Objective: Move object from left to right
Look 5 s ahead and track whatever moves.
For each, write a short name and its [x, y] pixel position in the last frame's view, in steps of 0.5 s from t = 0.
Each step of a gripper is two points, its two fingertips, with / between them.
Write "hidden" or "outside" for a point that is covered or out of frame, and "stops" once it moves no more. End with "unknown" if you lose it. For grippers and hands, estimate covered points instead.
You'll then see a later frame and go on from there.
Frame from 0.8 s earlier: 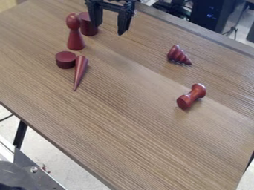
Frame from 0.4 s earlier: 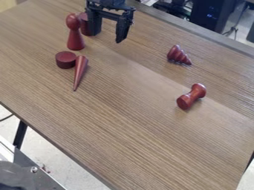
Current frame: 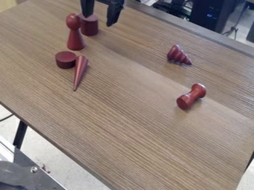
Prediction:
red wooden pawn with round head: [75, 33] [75, 33] [75, 33] [75, 33] [75, 33] [78, 33] [87, 28] [109, 19] [135, 34] [152, 45] [159, 50]
black robot gripper: [87, 17]/[109, 26] [73, 14]/[97, 21] [60, 11]/[85, 17] [57, 18]/[82, 20] [62, 27]/[87, 28] [65, 28]/[87, 29] [76, 22]/[94, 24] [98, 12]/[116, 17] [125, 26]/[142, 31] [142, 38]/[158, 42] [146, 42]/[165, 47]

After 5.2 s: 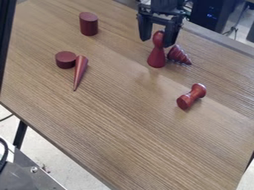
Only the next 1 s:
black robot gripper: [144, 41]/[166, 47] [135, 26]/[159, 31] [126, 10]/[153, 15]

